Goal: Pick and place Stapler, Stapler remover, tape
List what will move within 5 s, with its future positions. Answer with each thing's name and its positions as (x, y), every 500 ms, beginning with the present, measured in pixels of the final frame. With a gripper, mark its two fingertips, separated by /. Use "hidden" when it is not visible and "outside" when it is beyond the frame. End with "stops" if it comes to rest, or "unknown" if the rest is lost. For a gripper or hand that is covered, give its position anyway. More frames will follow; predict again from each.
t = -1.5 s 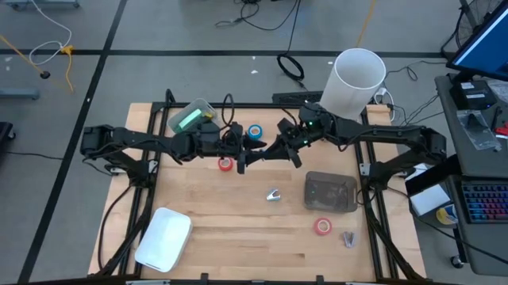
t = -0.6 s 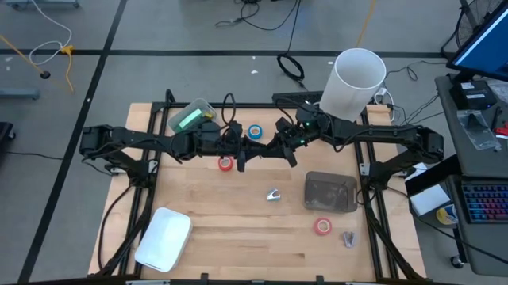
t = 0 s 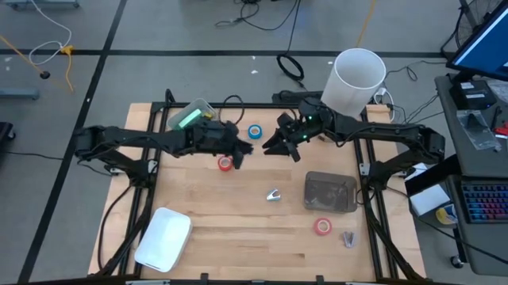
black stapler: (242, 148) (221, 139) (200, 129) (197, 129) (197, 129) hidden hidden hidden hidden hidden hidden
robot's left gripper: (254, 144)/(255, 147) (214, 114)/(217, 116) (204, 103)/(207, 104) (205, 105)/(209, 106) (219, 103)/(222, 104) (234, 129)/(235, 133) (234, 140)/(235, 144) (245, 137)/(246, 141) (244, 134)/(246, 139) stops
robot's right gripper: (264, 152)/(262, 147) (263, 151)/(262, 146) (259, 141)/(260, 136) (258, 136)/(260, 132) (258, 137)/(259, 131) (265, 147)/(266, 141) (271, 144)/(273, 137) (285, 150)/(287, 142) (282, 151)/(284, 142) (286, 155)/(289, 147) (284, 158)/(284, 156)

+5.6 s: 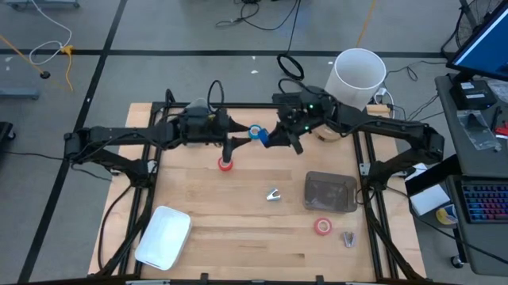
dark blue tape roll: (264, 137) (256, 133) (252, 136) (230, 154) (208, 174) (181, 202) (168, 222) stops
robot's left gripper: (250, 129)/(252, 138) (251, 123)/(253, 134) (252, 128)/(254, 137) (247, 137)/(247, 139) (202, 177)/(203, 178) (164, 210)/(166, 211) (159, 220)/(162, 221) (155, 220)/(160, 222) (153, 220)/(162, 222) (181, 203)/(189, 204) (213, 166)/(218, 171)
robot's right gripper: (264, 143)/(264, 142) (256, 141)/(256, 140) (252, 143)/(251, 142) (253, 146)/(252, 142) (256, 148)/(255, 142) (256, 147)/(255, 142) (256, 140)/(256, 135) (256, 140)/(256, 134) (256, 140)/(256, 134) (254, 139)/(254, 131) (252, 147)/(252, 138)

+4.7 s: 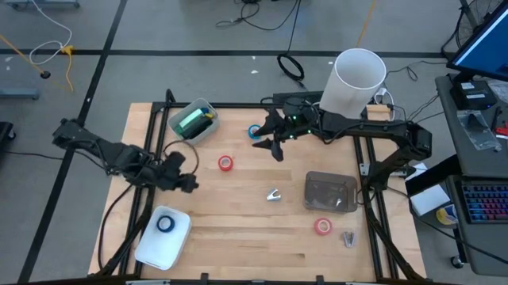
red tape roll: (225, 163) (225, 163) (225, 163) (225, 163) (225, 163) (220, 163) (208, 162) (188, 185) (171, 215) hidden hidden
robot's left gripper: (194, 185)/(200, 186) (220, 159)/(225, 164) (234, 135)/(238, 142) (220, 141)/(224, 147) (220, 154)/(224, 160) (219, 159)/(222, 163) (208, 158)/(209, 159) (182, 179)/(183, 180) (160, 218)/(162, 218) (151, 240)/(154, 240) (150, 240)/(152, 241)
robot's right gripper: (252, 145)/(252, 136) (253, 145)/(254, 137) (257, 145)/(258, 137) (261, 148)/(262, 141) (261, 148)/(261, 140) (261, 148)/(262, 140) (261, 148)/(261, 140) stops

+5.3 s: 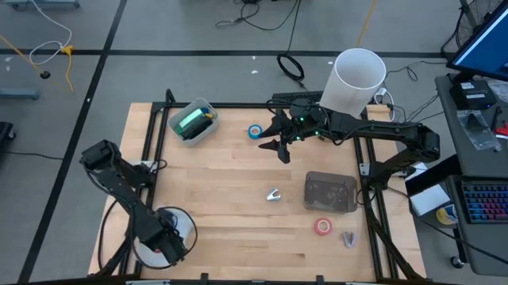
robot's left gripper: (148, 240)/(150, 241) (143, 239)/(148, 242) (145, 238)/(151, 242) (163, 225)/(169, 228) (197, 180)/(201, 182) (227, 136)/(230, 140) (246, 120)/(248, 123) (256, 116)/(259, 119) (255, 127)/(257, 130) (252, 122)/(257, 127) (250, 122)/(256, 127)

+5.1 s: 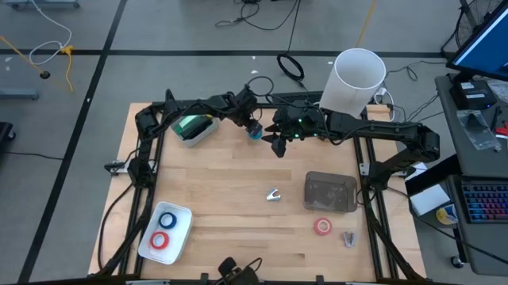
light blue tape roll: (255, 131) (255, 131) (252, 133) (222, 144) (199, 169) (178, 214) (170, 230) (171, 219) (177, 221) (183, 222) (184, 226)
robot's left gripper: (249, 121)/(256, 127) (246, 130)/(252, 135) (247, 134)/(248, 135) (226, 137)/(227, 139) (188, 164)/(190, 165) (170, 208)/(172, 209) (162, 226)/(164, 226) (163, 215)/(165, 216) (170, 215)/(173, 215) (177, 220)/(181, 220) (175, 219)/(182, 220)

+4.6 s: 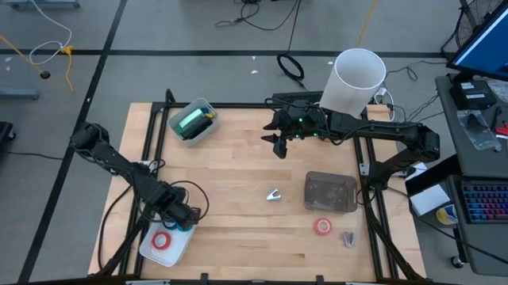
pinkish-red tape roll: (322, 226) (322, 226) (322, 226) (322, 226) (322, 226) hidden hidden hidden hidden hidden (290, 229)
dark gray plastic box: (331, 192) (331, 192) (331, 192) (331, 192) (331, 192) (331, 192) (331, 192) (331, 192) (331, 191) (332, 199) (334, 208)
robot's left gripper: (177, 220)/(181, 221) (174, 219)/(183, 221) (192, 202)/(202, 204) (207, 176)/(216, 180) (216, 154)/(224, 159) (214, 148)/(221, 156) (216, 152)/(222, 162) (216, 152)/(222, 162) (216, 152)/(222, 162) (217, 156)/(222, 165) (218, 160)/(223, 170)
robot's right gripper: (261, 137)/(263, 129) (261, 137)/(264, 129) (288, 158)/(289, 150) (321, 197)/(321, 190) (328, 227)/(327, 219) (328, 244)/(327, 235) (323, 241)/(325, 233) (318, 235)/(320, 228) (319, 235)/(321, 229) (318, 264)/(319, 262) (296, 246)/(296, 245)

